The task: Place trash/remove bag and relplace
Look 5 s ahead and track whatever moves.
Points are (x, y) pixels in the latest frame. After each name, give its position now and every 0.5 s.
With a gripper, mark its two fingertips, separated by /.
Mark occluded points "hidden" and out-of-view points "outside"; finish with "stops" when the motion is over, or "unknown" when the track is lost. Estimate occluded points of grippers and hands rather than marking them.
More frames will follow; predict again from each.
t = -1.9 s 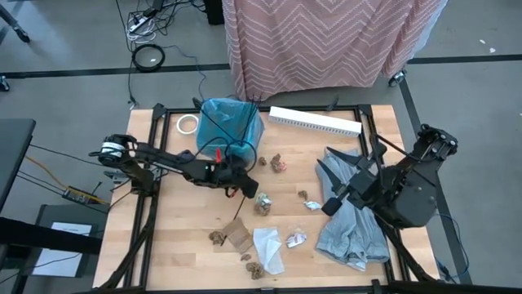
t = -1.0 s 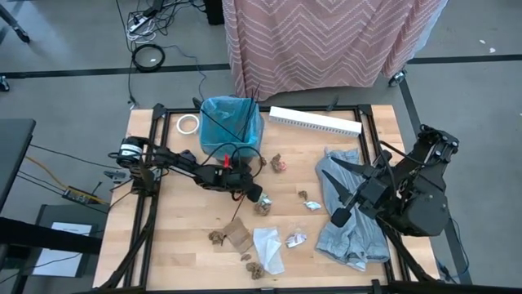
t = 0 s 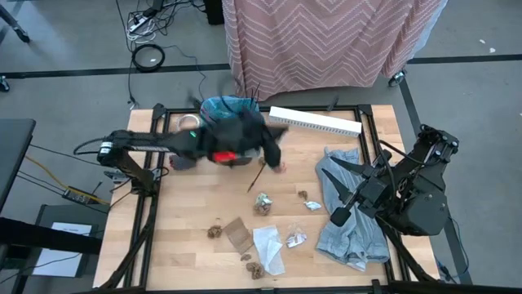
black zip tie: (258, 175) (242, 119) (232, 109) (238, 120) (245, 120) (247, 118) (247, 118) (247, 118) (247, 118) (247, 118) hidden
brown and pink crumpled wad: (278, 163) (278, 163) (278, 163) (278, 163) (278, 163) (278, 163) (278, 163) hidden hidden (260, 109) (241, 103)
robot's left gripper: (286, 125)/(286, 125) (259, 61)/(259, 61) (242, 59)/(242, 59) (234, 96)/(235, 96) (242, 97)/(244, 103) (212, 116)/(211, 122) (203, 125)/(203, 131) stops
robot's right gripper: (324, 168)/(331, 158) (324, 167)/(331, 158) (325, 170)/(332, 161) (324, 167)/(331, 158) (322, 167)/(331, 156) (303, 149)/(309, 140) (281, 174)/(285, 167) (274, 176)/(278, 169) (277, 176)/(277, 176) (255, 117)/(255, 117) (240, 120)/(242, 115)

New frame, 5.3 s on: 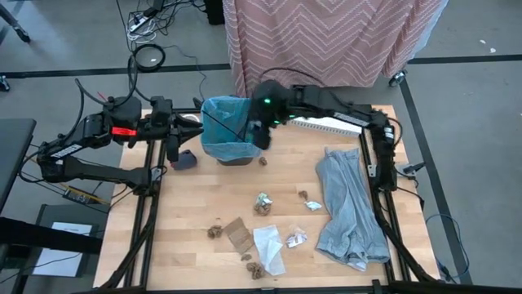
small brown scrap: (263, 161) hidden hidden hidden hidden hidden hidden (263, 114) hidden hidden hidden
robot's left gripper: (203, 125)/(204, 130) (203, 127)/(204, 132) (203, 127)/(204, 132) (202, 125)/(204, 130) (202, 123)/(203, 128) (202, 123)/(204, 128) (202, 123)/(204, 128) (202, 121)/(203, 126) (202, 121)/(203, 127) (224, 169)/(224, 174) (234, 208)/(236, 212)
robot's right gripper: (249, 134)/(251, 124) (269, 171)/(270, 161) (261, 166)/(266, 158) (260, 159)/(265, 152) (259, 162)/(264, 155) (263, 163)/(264, 163) (275, 138)/(275, 138) (245, 107)/(245, 107) (237, 121)/(241, 113) (270, 123)/(274, 107) (296, 141)/(297, 126)

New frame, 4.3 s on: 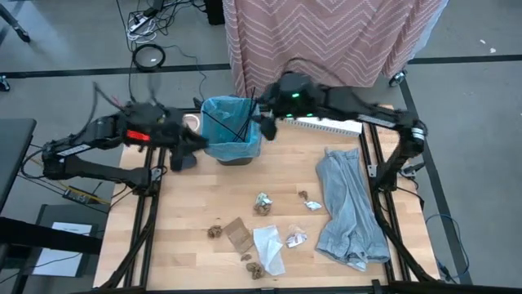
brown cardboard piece: (238, 235) (238, 235) (238, 235) (241, 239) (246, 246) (245, 247) (245, 247) (245, 247) (252, 239) (259, 230) (249, 168)
robot's left gripper: (212, 145)/(212, 150) (233, 197)/(234, 201) (230, 217)/(232, 220) (233, 223)/(235, 226) (241, 232)/(241, 232) (244, 220)/(244, 221) (238, 226)/(239, 232) (240, 235)/(241, 241) (243, 238)/(243, 238) (252, 223)/(252, 223) (244, 165)/(244, 165)
robot's right gripper: (249, 118)/(255, 103) (291, 131)/(294, 116) (296, 153)/(296, 137) (296, 157)/(296, 141) (295, 156)/(295, 141) (298, 157)/(297, 144) (304, 178)/(302, 162) (304, 184)/(302, 168) stops

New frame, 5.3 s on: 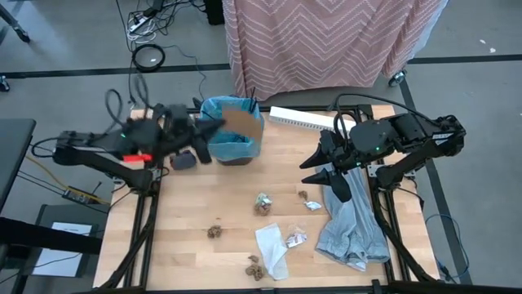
brown cardboard piece: (241, 123) (223, 115) (229, 136) (234, 136) stops
robot's left gripper: (225, 117)/(225, 117) (212, 111)/(212, 111) (223, 119)/(226, 124) (209, 173)/(210, 180) (212, 217)/(212, 224) (211, 221)/(211, 228) (216, 228)/(216, 235) (217, 233)/(217, 234) (243, 209)/(243, 210) (245, 126)/(245, 127) (236, 113)/(237, 116)
robot's right gripper: (303, 182)/(301, 169) (302, 180)/(300, 168) (302, 181)/(301, 168) (303, 183)/(301, 167) (303, 182)/(301, 165) (303, 183)/(300, 165) (303, 183)/(301, 165) (303, 183)/(301, 165) (301, 175)/(299, 160) (299, 170)/(298, 155) (304, 178)/(301, 163)

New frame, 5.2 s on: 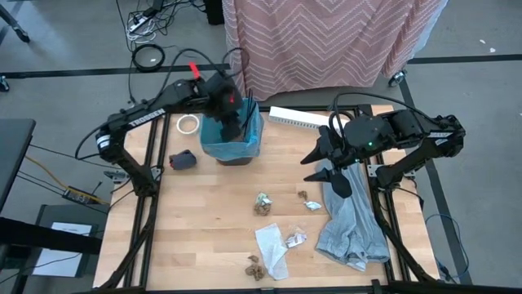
robot's left gripper: (239, 117)/(241, 123) (229, 127)/(231, 135) (201, 123)/(204, 131) (208, 142)/(210, 150) (209, 141)/(211, 149) (203, 134)/(205, 142) (195, 127)/(197, 135) stops
robot's right gripper: (305, 180)/(302, 165) (315, 186)/(316, 173) (307, 199)/(310, 189) (303, 193)/(307, 184) (302, 196)/(305, 189) (278, 164)/(278, 164) (238, 112)/(238, 112) (244, 131)/(248, 116) (303, 204)/(300, 190) (313, 217)/(314, 204) (312, 211)/(313, 206)

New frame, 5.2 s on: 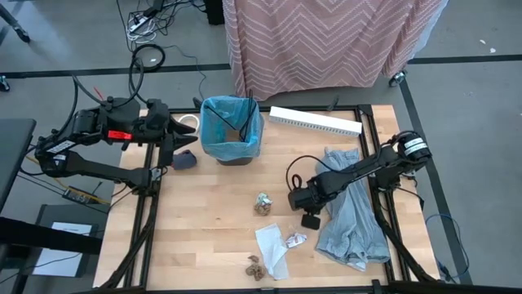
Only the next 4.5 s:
small white crumpled paper: hidden (268, 163) (246, 102) (239, 127) (241, 139) stops
brown crumpled wad: (262, 209) (262, 209) (262, 209) (262, 209) (262, 209) (262, 209) (262, 209) (261, 200) (250, 169) (238, 138)
robot's left gripper: (196, 131)/(198, 138) (196, 130)/(198, 138) (196, 127)/(198, 135) (196, 128)/(198, 136) (199, 132)/(201, 140) (202, 141)/(205, 149) stops
robot's right gripper: (309, 209)/(309, 208) (270, 163)/(270, 163) (247, 104)/(247, 103) (236, 121)/(239, 112) (263, 189)/(262, 176) (262, 211)/(262, 198) (260, 218)/(261, 206) (263, 206)/(263, 205) (242, 144)/(242, 144) (237, 109)/(239, 104)

